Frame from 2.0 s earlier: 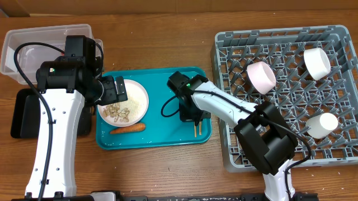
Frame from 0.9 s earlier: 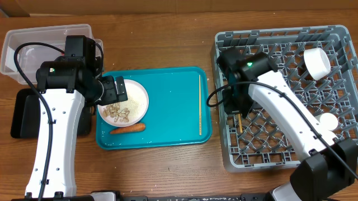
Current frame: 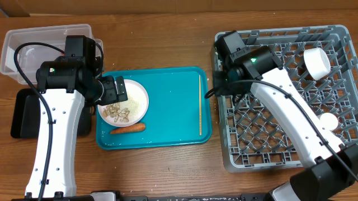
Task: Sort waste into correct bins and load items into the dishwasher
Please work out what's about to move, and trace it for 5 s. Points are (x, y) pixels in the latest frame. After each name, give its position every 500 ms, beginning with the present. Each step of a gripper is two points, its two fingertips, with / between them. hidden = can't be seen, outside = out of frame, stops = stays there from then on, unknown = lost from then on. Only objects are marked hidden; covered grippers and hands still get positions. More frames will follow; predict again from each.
wooden chopstick: (200, 105) (200, 105) (204, 98) (208, 90) (212, 83) (218, 98) (224, 114) (228, 122) stops
orange carrot: (128, 128) (128, 128) (128, 128) (128, 128) (128, 128) (128, 128) (128, 128) (128, 128) (128, 128) (128, 132) (127, 138)
robot's left gripper: (93, 103)/(124, 95) (93, 103)/(124, 95) (93, 103)/(124, 95) (93, 103)/(124, 95) (93, 103)/(124, 95) (93, 104)/(124, 96) (94, 102)/(125, 94) (124, 95)/(150, 92) (139, 104)/(162, 103) (147, 113)/(164, 113) (147, 113)/(157, 114)
robot's right gripper: (217, 89)/(229, 88) (195, 108)/(207, 106) (196, 118)/(206, 116) (203, 120)/(203, 120) (222, 94)/(222, 94) (237, 113)/(237, 113) (234, 112)/(244, 111) (269, 96)/(285, 100) stops

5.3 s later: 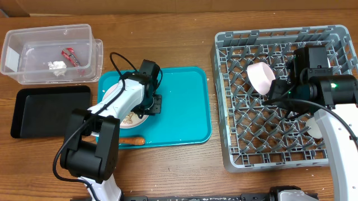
pale pink plate: (126, 104) (124, 104) (121, 103) (118, 98) (105, 97) (76, 103) (65, 103) (60, 97) (58, 93) (69, 88) (84, 83)
rice and peanut shells: (124, 112) (122, 112) (120, 111) (116, 106) (103, 105) (74, 111) (63, 116) stops
robot's left gripper: (149, 112)/(152, 112) (146, 110)/(146, 110) (145, 105)/(145, 105) (141, 99)/(141, 99) (127, 95)/(128, 95) (100, 93)/(100, 93) (81, 91)/(81, 91) (61, 84)/(61, 84) (52, 80)/(52, 80) (53, 80)/(53, 80) (75, 75)/(75, 75)

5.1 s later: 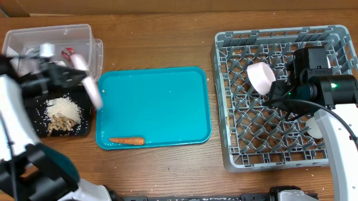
pale pink plate: (87, 82) (159, 90) (166, 106) (165, 106) (165, 106) (178, 94) (211, 63) (243, 33) (272, 40) (299, 57) (303, 64)
robot's left gripper: (93, 73)/(93, 72) (176, 90)/(176, 90) (177, 103)/(193, 105) (133, 88)/(156, 87) (79, 99)/(108, 83) stops
robot's right gripper: (269, 98)/(285, 103) (269, 98)/(285, 102) (269, 98)/(286, 102) (260, 90)/(279, 94) (200, 100)/(219, 94) (186, 108)/(200, 105) (193, 108)/(193, 108) (265, 41)/(265, 41) (337, 53)/(337, 53) (330, 77)/(330, 78) (296, 77)/(304, 81)

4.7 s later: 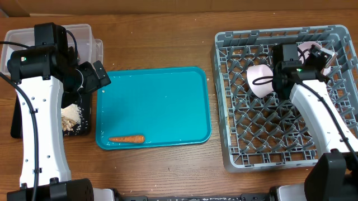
pale pink plate: (309, 64) (296, 63) (295, 63) (297, 65) (285, 67) (276, 69) stops
orange carrot: (127, 139) (127, 139) (127, 139) (127, 139) (127, 139) (127, 139) (127, 139) (127, 139) (128, 136) (129, 133) (129, 132)
robot's left gripper: (80, 98)/(108, 82) (80, 98)/(108, 82) (81, 102)/(109, 85) (95, 102)/(124, 89) (99, 100)/(128, 88) (99, 100)/(129, 88) (104, 120)/(132, 108) (122, 141)/(145, 125) (128, 142)/(148, 125) (129, 143)/(147, 126) (131, 136)/(140, 129)
robot's right gripper: (323, 84)/(323, 84) (267, 77)/(296, 85) (268, 77)/(299, 90) (335, 71)/(335, 71) (307, 72)/(307, 72) (291, 73)/(298, 77) (251, 86)/(264, 88) (238, 94)/(253, 93) (239, 95)/(253, 95) stops

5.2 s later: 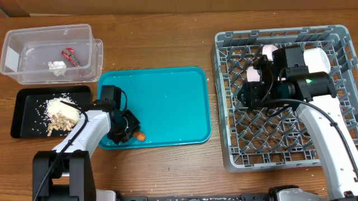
orange carrot: (129, 131) (118, 121) (101, 112) (74, 104) (72, 106) (75, 109) hidden hidden (75, 109) stops
robot's left gripper: (132, 135)/(138, 130) (132, 134)/(135, 130) (93, 105)/(96, 101) (65, 107)/(68, 103) (73, 114)/(78, 109) (69, 109)/(78, 101) (104, 109)/(125, 101) (109, 128)/(137, 122) (102, 128)/(134, 124) (100, 130)/(132, 127) (100, 130)/(132, 127)
robot's right gripper: (239, 98)/(254, 98) (239, 99)/(254, 99) (239, 100)/(254, 100) (240, 100)/(255, 100) (240, 101)/(255, 101) (237, 92)/(255, 92) (228, 89)/(250, 89) (239, 104)/(267, 106) (254, 113)/(284, 112) (254, 116)/(285, 115) (255, 122)/(285, 122)

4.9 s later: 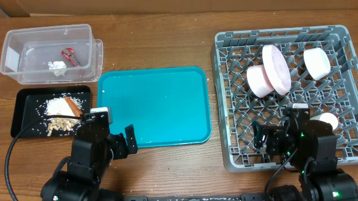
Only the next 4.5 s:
robot's left gripper: (100, 130)/(132, 127) (100, 131)/(132, 127) (100, 131)/(132, 127) (100, 131)/(132, 127) (100, 131)/(132, 127) (99, 131)/(131, 127) (98, 117)/(128, 117) (95, 119)/(124, 117) stops
robot's right gripper: (254, 123)/(284, 123) (259, 124)/(290, 121) (248, 116)/(276, 109) (246, 118)/(274, 111) stops

